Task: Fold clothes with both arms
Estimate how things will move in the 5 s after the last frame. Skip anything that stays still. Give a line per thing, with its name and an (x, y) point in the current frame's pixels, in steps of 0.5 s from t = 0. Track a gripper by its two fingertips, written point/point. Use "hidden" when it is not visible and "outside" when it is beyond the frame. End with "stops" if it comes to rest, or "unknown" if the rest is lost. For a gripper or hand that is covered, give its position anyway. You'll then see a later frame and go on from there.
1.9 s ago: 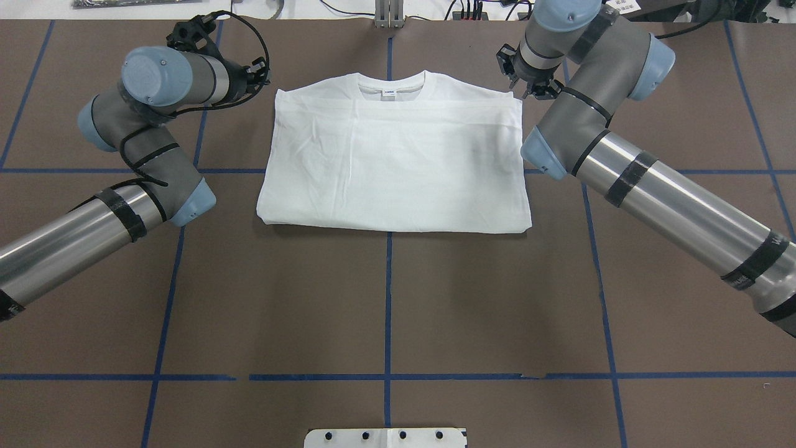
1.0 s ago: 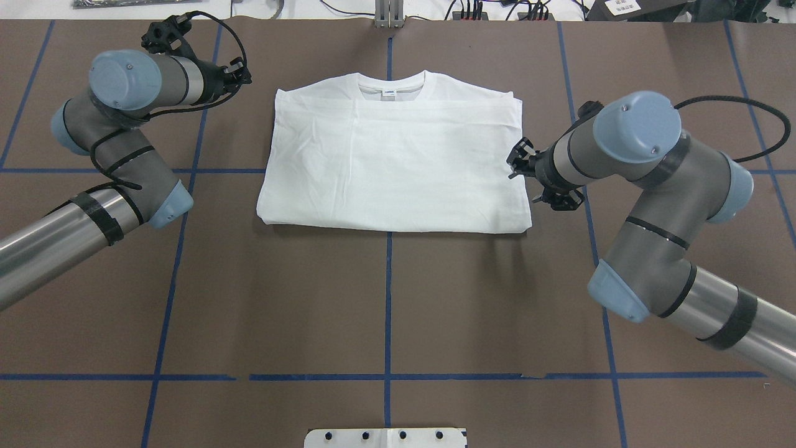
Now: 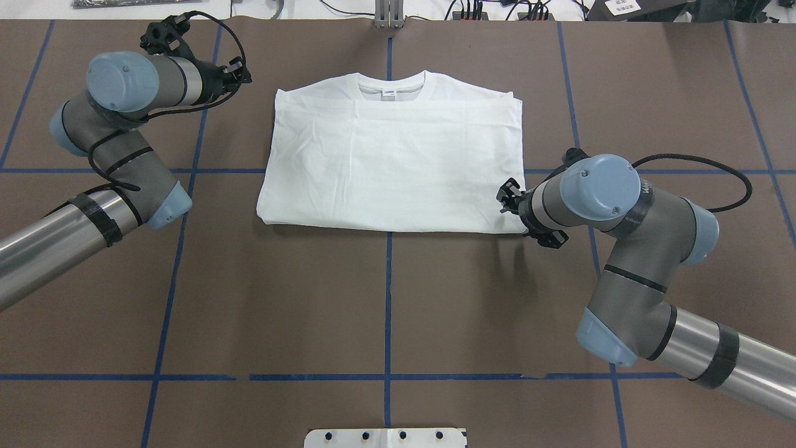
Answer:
white T-shirt: (394, 156) (394, 156) (394, 156) (399, 165) (423, 215) (457, 285) (463, 296) (463, 296) (463, 296) (463, 296) (430, 270)
robot's left gripper: (238, 87)/(251, 79) (237, 87)/(251, 79) (238, 87)/(251, 79) (238, 86)/(251, 78) (240, 103)/(253, 94) (247, 170)/(259, 158) (278, 236)/(293, 220) (299, 283)/(318, 266) (303, 290)/(321, 274) (303, 281)/(316, 270) (293, 215)/(294, 215)
robot's right gripper: (505, 210)/(525, 232) (509, 214)/(529, 235) (518, 223)/(521, 226) (520, 229)/(520, 230) (523, 322)/(524, 322) (533, 438)/(534, 438) (529, 428)/outside (511, 305)/(554, 350) (506, 271)/(546, 316) (507, 268)/(547, 313) (508, 265)/(547, 309)

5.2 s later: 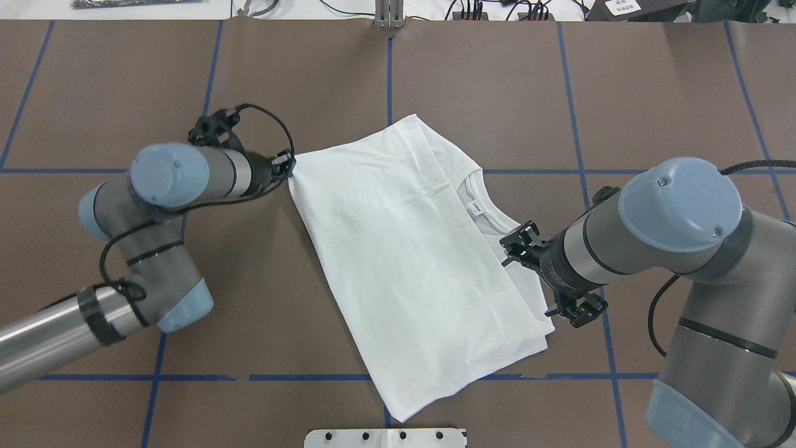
white T-shirt: (418, 260) (386, 224) (372, 209) (372, 209) (372, 209) (372, 209) (372, 209) (372, 210) (376, 216) (379, 223) (379, 224)
robot's left gripper: (290, 177)/(290, 177) (290, 90)/(291, 89) (286, 86)/(301, 75) (282, 85)/(298, 73) (281, 84)/(297, 71) (280, 84)/(297, 72) (280, 84)/(296, 71) (281, 83)/(297, 71) (281, 138)/(297, 125) (278, 252)/(295, 237) (285, 305)/(302, 291)
robot's right gripper: (508, 264)/(547, 309) (501, 257)/(540, 302) (461, 245)/(498, 288) (439, 283)/(476, 322) (433, 288)/(466, 326) (429, 288)/(460, 324) (434, 293)/(458, 322) (443, 307)/(445, 310) (446, 311)/(447, 313) (447, 322)/(449, 323) (447, 322)/(449, 323)

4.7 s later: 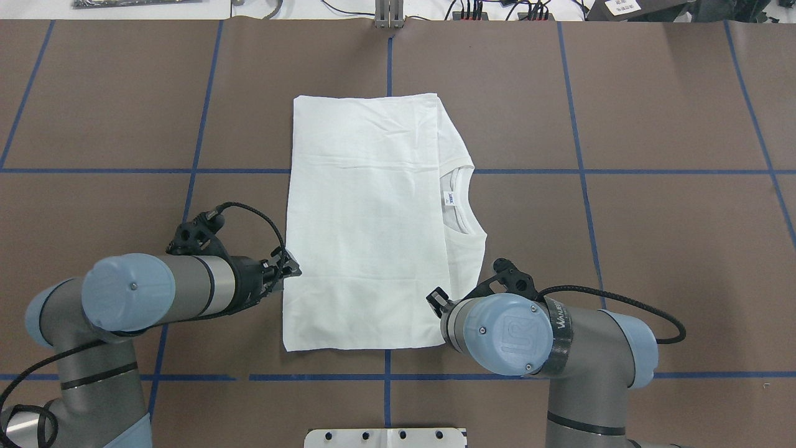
white T-shirt: (379, 224) (379, 224) (379, 224) (379, 224) (379, 224) (383, 238) (388, 260) (389, 268) (387, 233) (389, 215) (378, 204)
robot's left gripper: (282, 281)/(299, 267) (285, 316)/(302, 302) (282, 338)/(301, 322) (283, 356)/(303, 341) (292, 352)/(295, 349) (299, 359)/(299, 358) (307, 407)/(307, 407) (307, 383)/(307, 383) (309, 302)/(310, 302) (305, 211)/(305, 210) (293, 165)/(294, 164)
robot's right gripper: (448, 322)/(449, 323) (447, 321)/(448, 323) (448, 322)/(449, 324) (447, 322)/(449, 324) (447, 322)/(448, 324) (453, 330)/(454, 331) (464, 365)/(466, 367) (474, 344)/(475, 346) (466, 257)/(468, 259) (446, 173)/(447, 175) (416, 130)/(418, 132)

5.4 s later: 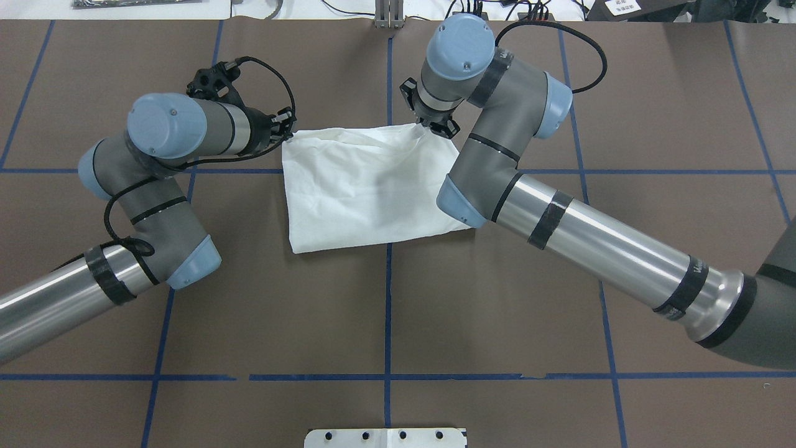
robot's left gripper: (289, 135)/(290, 135) (244, 104)/(270, 91) (182, 84)/(214, 78) (41, 57)/(85, 68) outside outside outside outside outside outside outside
robot's right gripper: (421, 121)/(424, 124) (471, 70)/(496, 89) (556, 55)/(595, 74) (700, 61)/(745, 68) (787, 87)/outside outside outside outside outside outside outside

